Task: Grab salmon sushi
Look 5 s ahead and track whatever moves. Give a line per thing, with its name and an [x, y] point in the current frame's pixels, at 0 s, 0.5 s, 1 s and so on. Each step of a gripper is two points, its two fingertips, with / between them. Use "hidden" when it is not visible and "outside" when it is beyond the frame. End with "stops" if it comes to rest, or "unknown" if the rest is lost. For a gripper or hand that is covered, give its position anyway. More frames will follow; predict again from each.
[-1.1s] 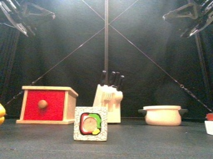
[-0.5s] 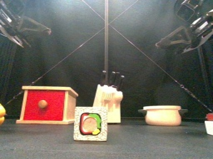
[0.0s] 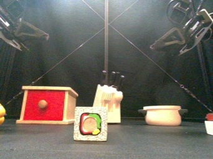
left gripper: [48, 36]/[47, 39] [48, 37]/[47, 40] [48, 38]/[47, 40] [48, 38]/[46, 41] [47, 39]/[46, 42] [47, 39]/[46, 42] stops
right gripper: [150, 47]/[152, 49] [153, 49]/[156, 51] [156, 52]/[159, 53] [162, 61]/[165, 62] [169, 67]/[173, 68] [185, 77]/[189, 77] [196, 68]/[200, 68] outside outside outside [212, 99]/[212, 98]

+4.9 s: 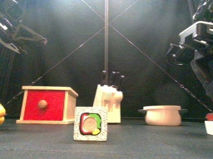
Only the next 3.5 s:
salmon sushi toy: [210, 124] [210, 124] [209, 125] [207, 125] [206, 125] [204, 124] [202, 124] [201, 123]
right gripper: [211, 98]/[212, 97] [212, 105]/[212, 104] [212, 109]/[212, 107] [212, 112]/[212, 111] [210, 115]/[212, 113] [207, 116]/[210, 115] [204, 117]/[208, 116] [203, 118]/[207, 117]

